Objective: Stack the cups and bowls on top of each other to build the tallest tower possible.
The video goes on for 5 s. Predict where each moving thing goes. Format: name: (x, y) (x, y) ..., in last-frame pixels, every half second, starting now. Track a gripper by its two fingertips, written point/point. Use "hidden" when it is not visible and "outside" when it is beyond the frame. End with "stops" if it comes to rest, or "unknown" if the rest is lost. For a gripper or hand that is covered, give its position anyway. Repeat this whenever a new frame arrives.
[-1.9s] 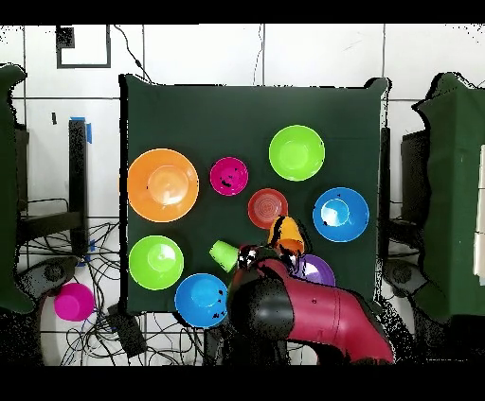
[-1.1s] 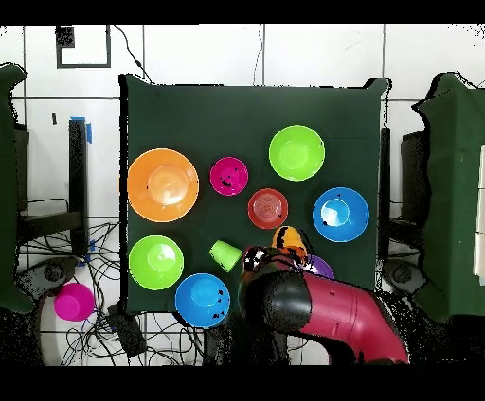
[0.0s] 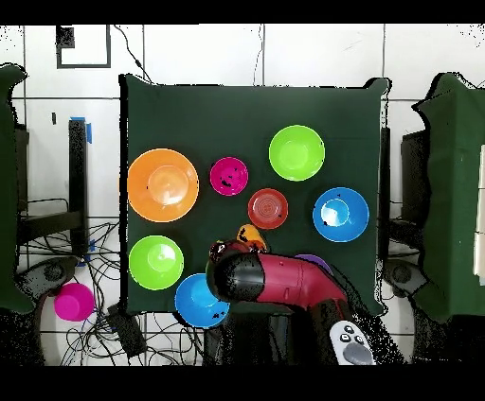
orange cup: (252, 239) (252, 232) (260, 222) (264, 223) (265, 228) (271, 225) (276, 210) (273, 196) (262, 195) hidden hidden
red bowl: (268, 208) (268, 208) (268, 208) (267, 209) (267, 213) (266, 217) (268, 210) (275, 201) stops
gripper: (236, 247)/(236, 247) (235, 239)/(235, 239) (244, 228)/(244, 228) (249, 230)/(249, 230) (250, 235)/(250, 235) (256, 233)/(256, 233) (261, 217)/(261, 217) (259, 200)/(259, 200) (247, 201)/(247, 201) (253, 212)/(253, 212) (265, 197)/(265, 197)

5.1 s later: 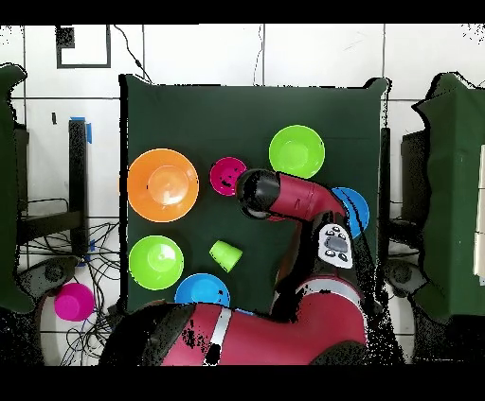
red bowl: (275, 201) (275, 201) (275, 201) hidden hidden hidden hidden hidden hidden (277, 213) (278, 213)
gripper: (265, 195)/(265, 195) (266, 195)/(266, 195) (265, 198)/(265, 198) (267, 202)/(267, 202) (269, 206)/(269, 206) (267, 213)/(267, 213) (267, 216)/(267, 216) (267, 216)/(267, 216) (264, 217)/(264, 217) (258, 218)/(258, 218) (259, 214)/(259, 214)

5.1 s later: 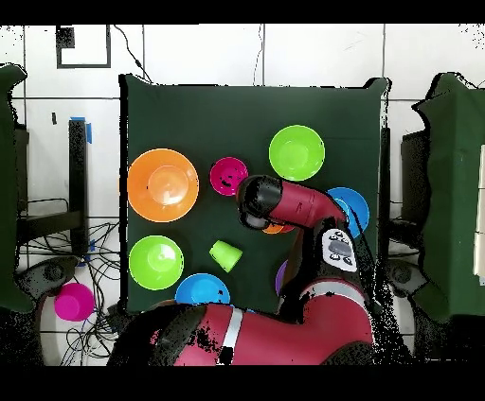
orange cup: (273, 221) (278, 211) (281, 208) (284, 210) hidden (286, 206) (286, 206) (286, 206) (286, 206) (286, 206) hidden
gripper: (260, 213)/(260, 213) (263, 203)/(263, 203) (265, 200)/(265, 200) (272, 202)/(273, 202) (271, 204)/(284, 209) (270, 202)/(284, 207) (270, 189)/(285, 195) (273, 177)/(290, 183) (266, 160)/(282, 166) (248, 164)/(264, 169) (238, 175)/(253, 179)

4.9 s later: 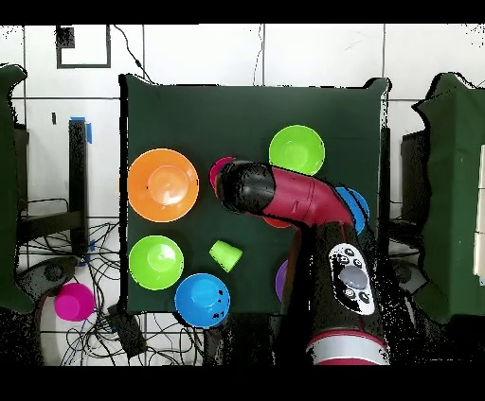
gripper: (238, 174)/(253, 179) (240, 174)/(255, 179) (240, 175)/(254, 180) (236, 181)/(250, 186) (234, 182)/(248, 186) (229, 173)/(243, 179) (225, 168)/(239, 175) (233, 168)/(246, 176) (238, 172)/(250, 180) (240, 173)/(252, 180) (245, 175)/(247, 176)

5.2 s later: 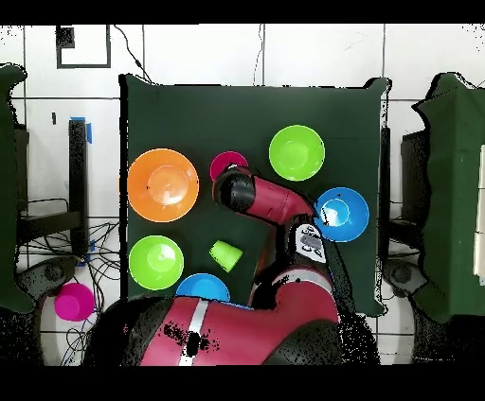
small magenta bowl: (229, 170) (231, 167) hidden (239, 174) (252, 176) (254, 179) (263, 184) (276, 188) (286, 188) (287, 182) (286, 179)
gripper: (245, 173)/(247, 173) (246, 180)/(246, 180) (248, 183)/(248, 183) (265, 176)/(265, 176) (275, 183)/(275, 183) (276, 183)/(276, 183) (284, 188)/(284, 188) (299, 193)/(299, 193) (308, 193)/(308, 193) (307, 186)/(307, 186) (306, 184)/(306, 184)

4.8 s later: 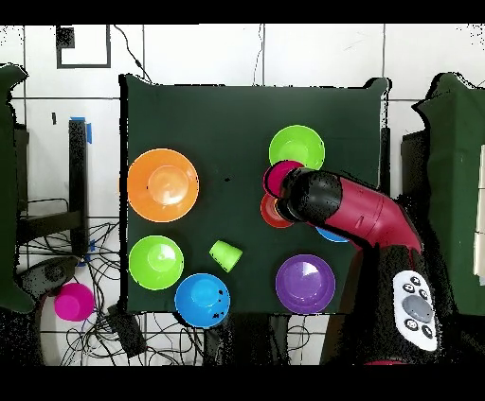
small magenta bowl: (286, 181) (286, 177) (283, 178) (284, 180) (285, 182) (285, 182) (286, 182) (287, 185) (283, 191) stops
gripper: (306, 186)/(306, 186) (305, 182)/(305, 182) (303, 184)/(303, 184) (303, 186)/(303, 186) (304, 188)/(304, 188) (304, 188)/(304, 188) (305, 187)/(305, 187) (305, 191)/(305, 191) (302, 196)/(302, 196) (298, 201)/(298, 201) (299, 199)/(299, 199)

